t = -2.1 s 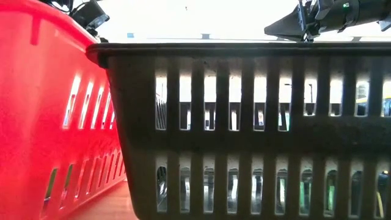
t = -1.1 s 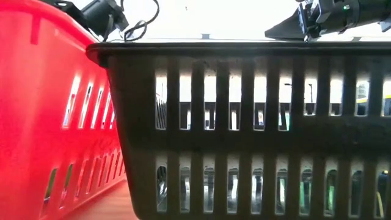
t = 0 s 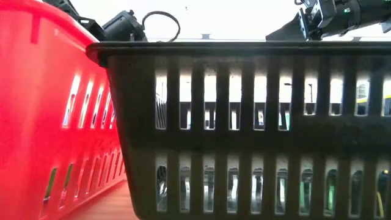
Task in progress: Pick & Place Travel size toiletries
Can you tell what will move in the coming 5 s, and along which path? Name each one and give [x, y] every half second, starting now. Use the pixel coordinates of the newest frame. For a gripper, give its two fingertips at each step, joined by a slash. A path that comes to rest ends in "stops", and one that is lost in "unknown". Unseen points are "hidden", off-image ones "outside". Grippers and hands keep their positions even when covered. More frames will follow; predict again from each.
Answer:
blue and white toiletry packet: hidden hidden hidden hidden hidden hidden hidden hidden [172, 51] [176, 47] [179, 43]
left gripper: [139, 156]/[125, 157] [141, 163]/[127, 164] [139, 172]/[133, 173] [138, 170]/[136, 172] [138, 170]/[136, 172] [148, 126]/[145, 128] [164, 75]/[161, 76] [166, 67]/[164, 69] [174, 49]/[172, 51] [181, 39]/[179, 42] [184, 35]/[182, 39]
right gripper: [266, 37]/[266, 40] [266, 37]/[266, 40] [266, 37]/[266, 41] [266, 37]/[266, 41] [266, 37]/[266, 41] [266, 38]/[266, 42] [266, 38]/[266, 42] [266, 38]/[266, 42] [252, 27]/[252, 31] [238, 22]/[239, 25] [221, 26]/[222, 30]

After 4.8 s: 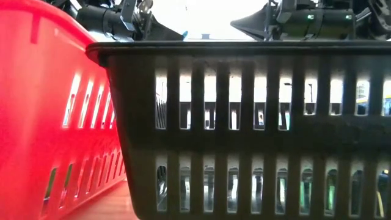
blue and white toiletry packet: [179, 44] [180, 40] [181, 37] [184, 36] [187, 36] [189, 37] [192, 39] stops
left gripper: [184, 37]/[182, 40] [184, 33]/[182, 37] [186, 29]/[184, 33] [189, 28]/[187, 32] [192, 28]/[190, 32] [194, 31]/[192, 35] [195, 33]/[194, 37] [196, 34]/[194, 38] [195, 34]/[194, 39] [178, 27]/[179, 35] [168, 32]/[167, 40]
right gripper: [230, 23]/[231, 26] [208, 32]/[208, 36] [198, 23]/[202, 33] [197, 21]/[200, 30] [197, 20]/[200, 29] stops

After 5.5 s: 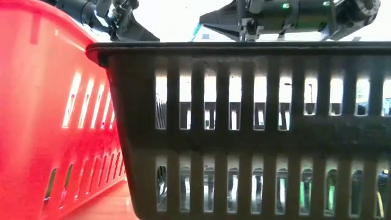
blue and white toiletry packet: [194, 35] [206, 15] hidden [319, 7] [308, 39] [315, 83] [249, 105] [231, 116] stops
left gripper: [160, 40]/[156, 48] [158, 43]/[153, 52] [157, 45]/[152, 53] [157, 45]/[151, 53] [155, 46]/[150, 54] [153, 47]/[148, 55] [152, 48]/[147, 56] [152, 48]/[147, 56] [152, 48]/[147, 56] [152, 48]/[147, 56] [160, 40]/[160, 47]
right gripper: [200, 18]/[201, 23] [218, 0]/[219, 0] outside [321, 1]/[321, 2] [299, 16]/[300, 21] [297, 56]/[302, 59] [246, 65]/[261, 67] [237, 31]/[265, 32] [247, 11]/[275, 11] [259, 46]/[281, 48] [243, 69]/[261, 72]

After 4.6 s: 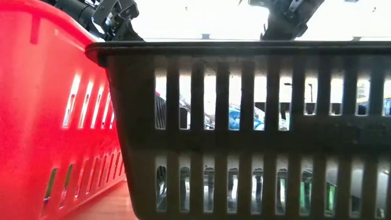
left gripper: [152, 48]/[147, 56] [162, 38]/[164, 45] [161, 39]/[161, 46] [161, 40]/[159, 47] [160, 41]/[157, 48] [159, 41]/[155, 49] [158, 41]/[155, 49] [153, 43]/[149, 51] [135, 43]/[132, 50] [122, 40]/[121, 47] [118, 41]/[116, 48]
right gripper: [260, 56]/[278, 59] [239, 73]/[257, 75] [233, 70]/[249, 73] [230, 58]/[244, 63] [229, 52]/[241, 58] [227, 51]/[239, 58] [222, 48]/[235, 55] [219, 47]/[233, 55] [218, 61]/[235, 68] [212, 97]/[233, 102] [213, 135]/[235, 138]

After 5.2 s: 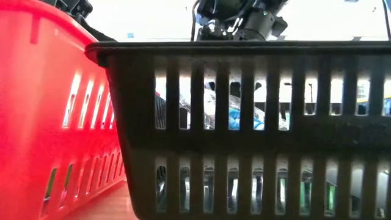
left gripper: [118, 42]/[115, 49] [112, 45]/[108, 52] [112, 45]/[108, 52] [112, 45]/[108, 52] [112, 45]/[108, 52] [112, 45]/[108, 52] [112, 45]/[108, 52] [110, 47]/[107, 54] stops
right gripper: [214, 148]/[238, 151] [215, 165]/[240, 167] [219, 165]/[240, 167] [223, 166]/[241, 167] [224, 167]/[238, 169] [226, 168]/[235, 170] [226, 161]/[231, 163] [226, 127]/[231, 128] [238, 112]/[244, 114] [253, 128]/[258, 129] [263, 153]/[271, 154]

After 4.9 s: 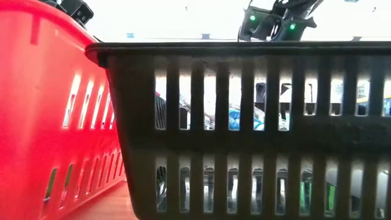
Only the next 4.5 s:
left gripper: [109, 49]/[104, 56] [109, 49]/[104, 56] [109, 49]/[104, 56] [109, 49]/[104, 56] [109, 49]/[104, 56] [108, 54]/[103, 60] [106, 60]/[101, 66] [103, 65]/[98, 71] [100, 74]/[95, 80] [100, 75]/[95, 81]
right gripper: [264, 153]/[269, 154] [261, 154]/[276, 156] [257, 123]/[274, 125] [253, 84]/[271, 87] [245, 58]/[263, 62] [235, 64]/[251, 68] [224, 61]/[239, 67] [215, 63]/[230, 70] [215, 78]/[230, 84] [216, 77]/[230, 83]

